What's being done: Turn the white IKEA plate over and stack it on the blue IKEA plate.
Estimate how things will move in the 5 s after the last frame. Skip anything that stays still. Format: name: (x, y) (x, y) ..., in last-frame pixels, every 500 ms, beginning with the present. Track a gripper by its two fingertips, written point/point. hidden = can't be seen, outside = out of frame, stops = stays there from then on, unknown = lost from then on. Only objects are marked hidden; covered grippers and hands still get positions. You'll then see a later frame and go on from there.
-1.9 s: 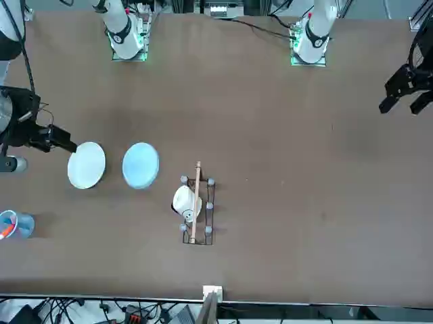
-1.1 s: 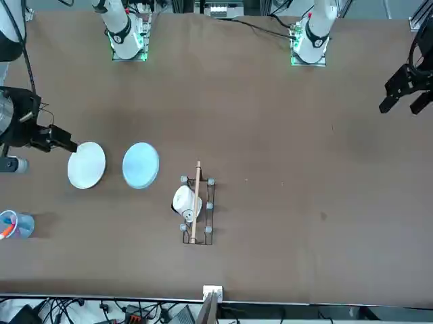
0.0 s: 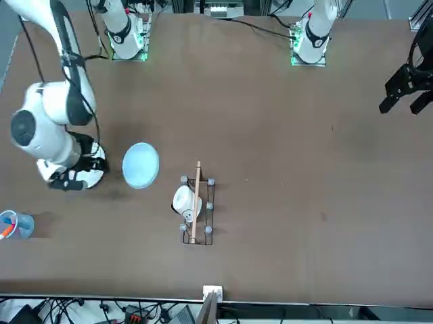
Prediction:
white plate: (87, 165) (87, 165) (87, 165) (87, 165) (86, 165) (85, 166) (87, 166) (113, 162) (141, 157) (160, 154) (160, 156)
left gripper: (108, 165)/(107, 169) (111, 162)/(110, 167) (113, 161)/(112, 167) (113, 161)/(111, 166) (109, 161)/(108, 165) (107, 160)/(107, 164) (107, 158)/(107, 163) (127, 154)/(125, 157) (147, 147)/(144, 150) (159, 141)/(156, 144) (154, 142)/(152, 145)

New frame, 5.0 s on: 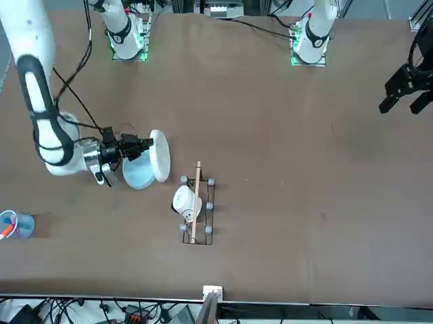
white plate: (160, 156) (158, 158) (153, 158) (147, 159) (141, 161) (139, 166) stops
left gripper: (154, 142)/(152, 145) (150, 143)/(148, 147) (143, 143)/(141, 147) (134, 144)/(133, 148) (126, 145)/(124, 149) (116, 149)/(117, 162) (102, 157)/(100, 173) (108, 160)/(106, 173) (113, 164)/(112, 173) (119, 168)/(118, 173) (130, 164)/(130, 170)

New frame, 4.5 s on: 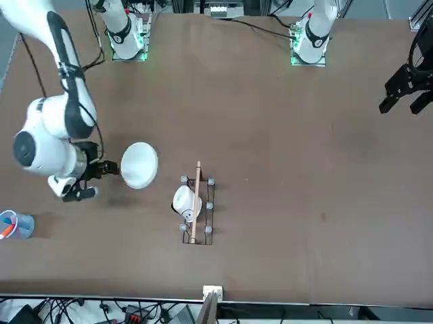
left gripper: (119, 168)/(118, 173) (130, 164)/(130, 170) (142, 161)/(141, 166) (151, 158)/(150, 164) (153, 159)/(152, 165) (155, 158)/(154, 164) (158, 157)/(157, 163) (159, 157)/(158, 163) (158, 158)/(157, 164) (157, 160)/(156, 165) (145, 158)/(144, 163)

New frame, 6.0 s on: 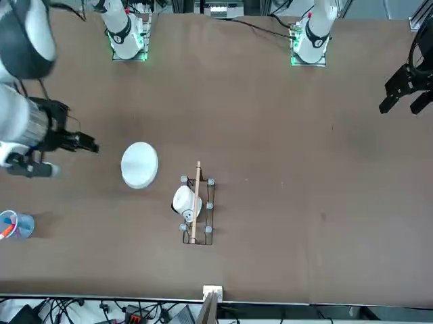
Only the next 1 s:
left gripper: (99, 146)/(97, 152) (85, 140)/(84, 145) (72, 133)/(70, 139)

